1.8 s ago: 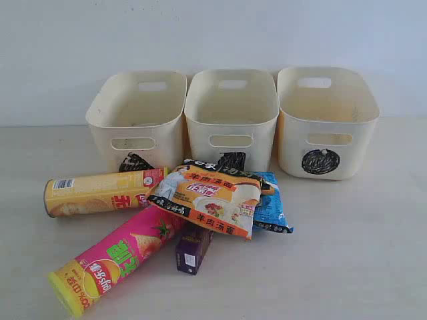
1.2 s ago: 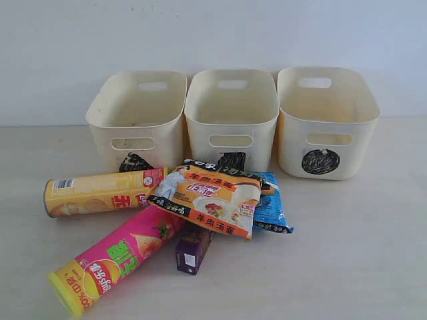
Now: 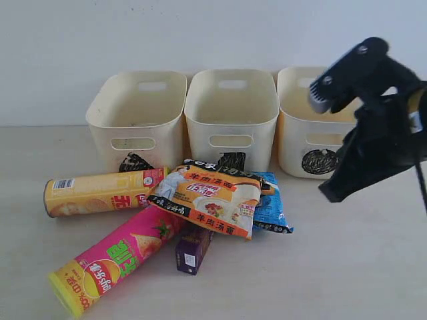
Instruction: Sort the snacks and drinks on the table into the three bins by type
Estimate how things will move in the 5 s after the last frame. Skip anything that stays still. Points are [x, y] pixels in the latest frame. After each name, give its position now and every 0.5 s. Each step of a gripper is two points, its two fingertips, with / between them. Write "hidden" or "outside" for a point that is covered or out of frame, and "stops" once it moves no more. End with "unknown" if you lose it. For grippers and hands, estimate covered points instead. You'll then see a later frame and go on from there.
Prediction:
orange noodle packet: [208, 199] [208, 199] [208, 199] [212, 196] [220, 184] [253, 121] [306, 63] [324, 74] [307, 105] [301, 112] [301, 112]
robot's right gripper: [345, 153]/[345, 153] [250, 198]/[250, 198] [180, 235]/[205, 177] [197, 213]/[213, 167] [215, 183]/[222, 167] [231, 134]/[242, 118] [309, 29]/[327, 22] [312, 69]/[326, 68] [301, 68]/[342, 65] [378, 72]/[378, 71] [338, 89]/[338, 88]

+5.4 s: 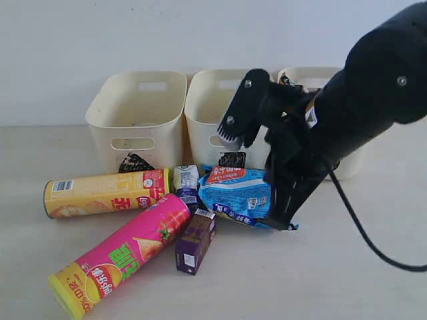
blue noodle packet: [246, 198] [246, 198] [246, 198] [246, 198] [247, 196] [257, 196] [268, 188] [276, 138] [297, 82] [315, 78] [325, 100]
robot's right gripper: [273, 173]/[273, 173] [219, 266]/[243, 202] [208, 248]/[225, 186] [217, 234]/[235, 178] [231, 222]/[251, 171] [240, 203]/[245, 190] [253, 195]/[257, 184] [257, 136]/[264, 123] [292, 74]/[302, 65] [318, 63]/[329, 60] [301, 77]/[338, 74]

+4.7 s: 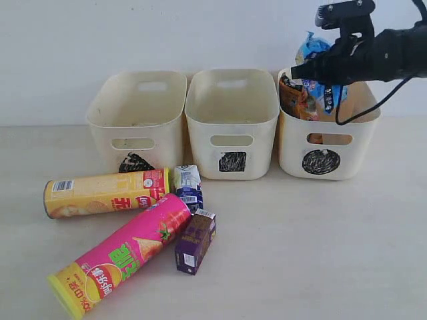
blue noodle packet: [322, 77] [327, 111] [328, 114] stops
robot's right gripper: [311, 72]/[322, 70] [301, 82]/[341, 80] [353, 85]/[354, 85] outside outside outside outside outside outside outside outside

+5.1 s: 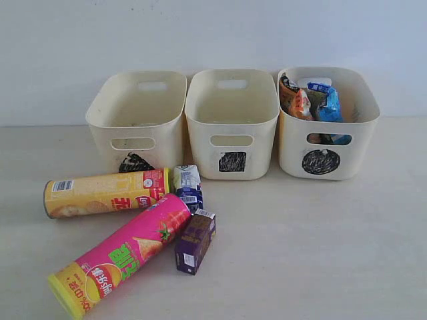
pink chip can: [121, 255] [121, 255] [121, 255] [121, 255] [121, 255] [120, 255] [118, 257] [116, 251] [114, 231] [107, 217] [104, 230]
yellow chip can: [107, 193] [107, 193] [107, 193] [107, 193] [107, 193] [106, 194] [106, 197] [105, 199] [105, 201] [103, 213] [101, 224]
robot's left gripper: outside outside outside [88, 195]/[90, 197] [110, 225]/[141, 265] [126, 235]/[153, 271] [126, 249]/[146, 277] [124, 239]/[145, 265] [121, 230]/[142, 257] [117, 199]/[139, 227] [113, 227]/[136, 255]

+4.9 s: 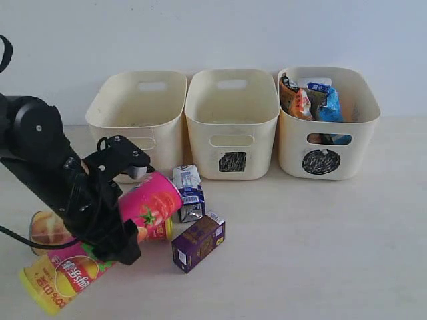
pink chip can: [102, 241] [113, 186] [117, 96] [133, 45] [143, 68] [141, 97] [141, 124] [141, 130] stops
yellow chip can: [101, 225] [102, 220] [103, 214] [103, 212] [102, 219] [101, 223] stops
robot's left gripper: [111, 230]/[134, 258] [115, 213]/[139, 240] [123, 78]/[156, 98] [124, 21]/[159, 36] [137, 60]/[168, 70] [130, 82]/[171, 95] [121, 80]/[161, 100] [48, 120]/[79, 143] [69, 162]/[88, 207] [78, 177]/[97, 221] [102, 198]/[112, 243]

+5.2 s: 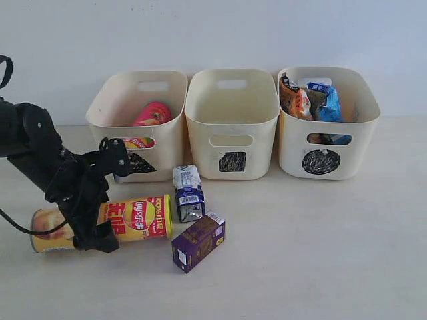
yellow chip can: [101, 224] [90, 208] [99, 78] [123, 46] [134, 58] [146, 93] [158, 116] stops
robot's left gripper: [105, 204]/[114, 247] [96, 197]/[100, 230] [91, 76]/[123, 94] [114, 41]/[147, 46] [126, 65]/[156, 68] [130, 81]/[161, 84] [129, 83]/[168, 85] [145, 80]/[148, 81] [117, 100]/[119, 100] [149, 174]/[151, 175] [206, 207]/[209, 209]

